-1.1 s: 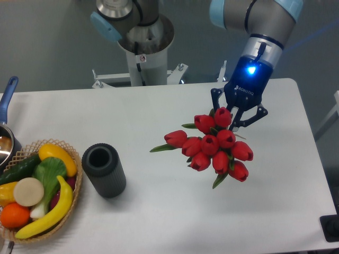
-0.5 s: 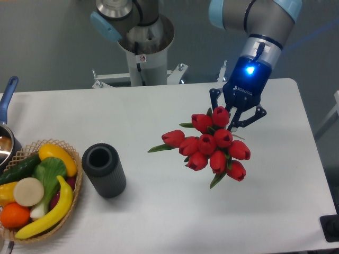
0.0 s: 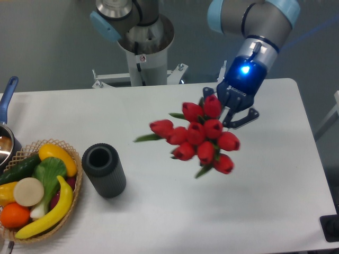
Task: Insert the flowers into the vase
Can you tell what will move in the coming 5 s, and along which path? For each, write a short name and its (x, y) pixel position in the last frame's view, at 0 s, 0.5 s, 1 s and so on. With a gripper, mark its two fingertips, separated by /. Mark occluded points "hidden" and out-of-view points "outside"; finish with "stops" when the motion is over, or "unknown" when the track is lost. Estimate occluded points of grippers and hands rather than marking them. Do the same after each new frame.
red tulip bouquet: (195, 136) (137, 128) (96, 117) (64, 106) (55, 119) (61, 130) (67, 140) (70, 144) (73, 150) (75, 153) (76, 156)
gripper: (217, 140)/(209, 136) (161, 146)/(154, 140) (122, 135)/(117, 129) (90, 130)/(86, 123) (82, 140)/(78, 133) (86, 148)/(82, 141) (88, 152)/(85, 145) (90, 154)/(86, 147) (93, 160)/(90, 153) (95, 162)/(89, 152) (99, 165)/(90, 147)

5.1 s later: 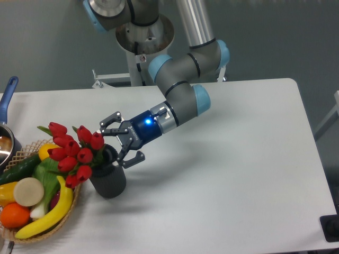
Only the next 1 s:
gripper: (102, 166)/(91, 144) (123, 160)/(106, 134) (188, 142)/(163, 125)

